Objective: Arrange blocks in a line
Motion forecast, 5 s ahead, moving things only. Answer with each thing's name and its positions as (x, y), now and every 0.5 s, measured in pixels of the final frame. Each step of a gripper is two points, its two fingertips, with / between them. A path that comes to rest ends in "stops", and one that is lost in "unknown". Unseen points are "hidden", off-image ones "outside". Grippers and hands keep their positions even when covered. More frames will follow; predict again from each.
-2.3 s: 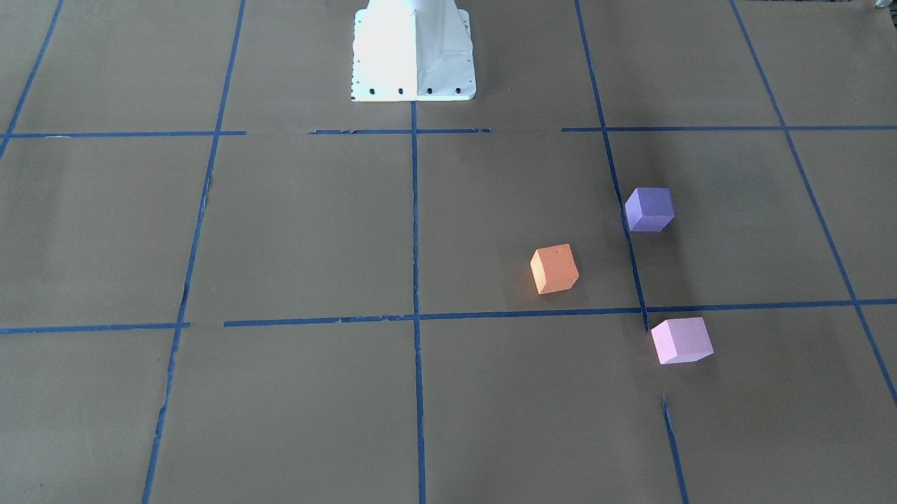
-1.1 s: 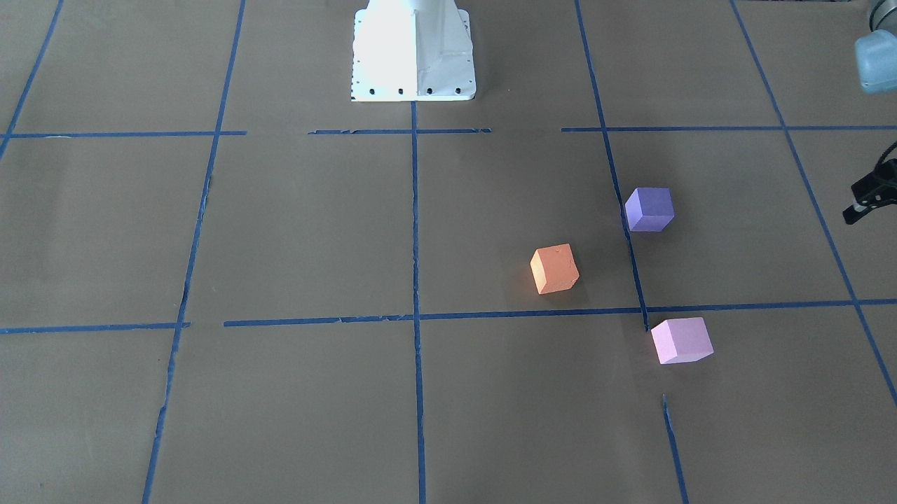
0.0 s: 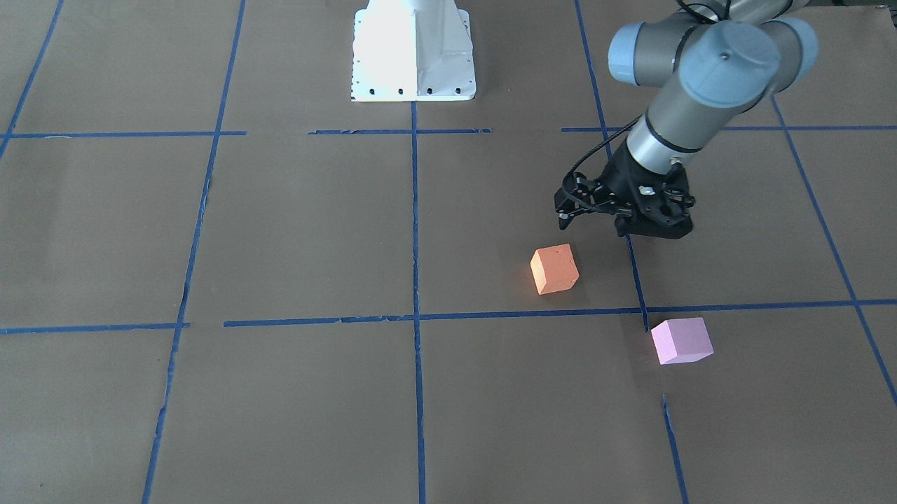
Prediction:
orange block: (554, 269) (554, 269) (554, 269) (554, 269) (554, 269) (556, 266) (558, 258) (578, 254) (635, 259) (666, 258) (697, 256)
robot's left gripper: (609, 235)/(555, 229) (578, 238)/(527, 235) (584, 252)/(535, 255) (583, 262)/(534, 267) (582, 272)/(534, 278) (579, 276)/(533, 282) (569, 273)/(535, 277) (593, 249)/(564, 251) (692, 267)/(657, 266) (722, 271)/(691, 270) (713, 259)/(685, 260)

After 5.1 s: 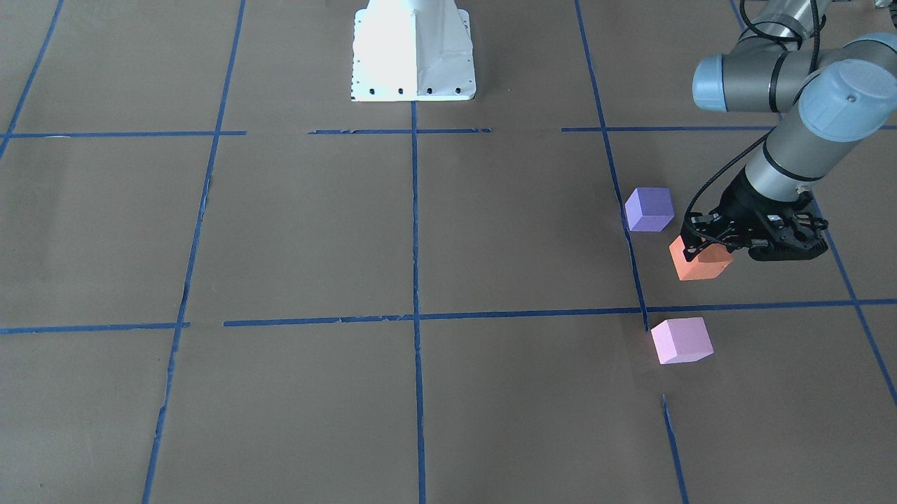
orange block: (701, 256) (676, 257) (663, 259) stops
robot's left gripper: (709, 259)/(682, 260) (676, 259)/(651, 260) (676, 264)/(650, 265) (680, 266)/(652, 267) (691, 263)/(644, 263) (700, 252)/(650, 250) (858, 236)/(794, 227) outside/(888, 202) outside stops

